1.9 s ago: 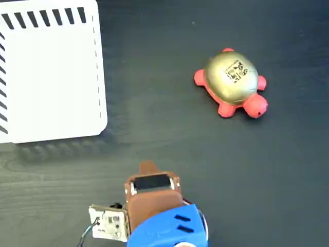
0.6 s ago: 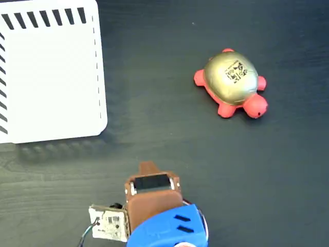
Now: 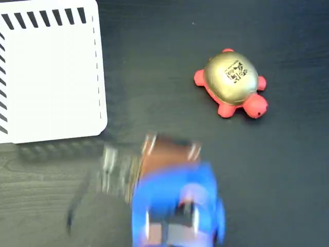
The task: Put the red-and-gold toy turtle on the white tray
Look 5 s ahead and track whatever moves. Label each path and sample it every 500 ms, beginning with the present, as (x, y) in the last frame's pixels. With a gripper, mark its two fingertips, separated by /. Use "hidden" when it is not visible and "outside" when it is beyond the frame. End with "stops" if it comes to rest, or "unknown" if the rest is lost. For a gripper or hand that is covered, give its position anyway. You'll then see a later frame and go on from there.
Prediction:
brown robot gripper: (171, 150)/(170, 155) (216, 75)/(209, 86) (247, 57)/(223, 87) (246, 56)/(219, 89) (245, 56)/(215, 91) (244, 56)/(211, 94) (250, 58)/(216, 96) (247, 60)/(214, 97) (251, 61)/(217, 98) (249, 63)/(217, 98) (245, 69)/(219, 98)

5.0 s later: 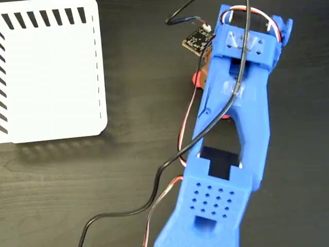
red-and-gold toy turtle: (231, 84) (231, 83) (227, 68) (196, 52) (141, 42) (56, 42) (48, 55) (46, 55) (50, 58) stops
brown robot gripper: (245, 69)/(219, 98) (245, 68)/(219, 97) (241, 53)/(215, 82) (206, 34)/(187, 69) (144, 21)/(136, 62) (48, 19)/(57, 64) (41, 34)/(50, 75) (39, 34)/(48, 75) (37, 14)/(48, 75) (39, 20)/(49, 76) (42, 35)/(50, 72)

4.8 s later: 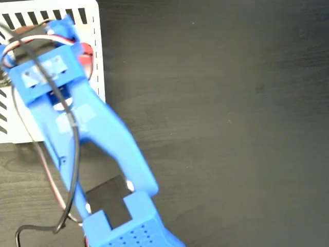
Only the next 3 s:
brown robot gripper: (41, 31)/(50, 76) (43, 42)/(48, 66) (59, 62)/(62, 73) (96, 97)/(98, 105) (133, 131)/(134, 138) (153, 153)/(153, 159) (154, 160)/(154, 165)

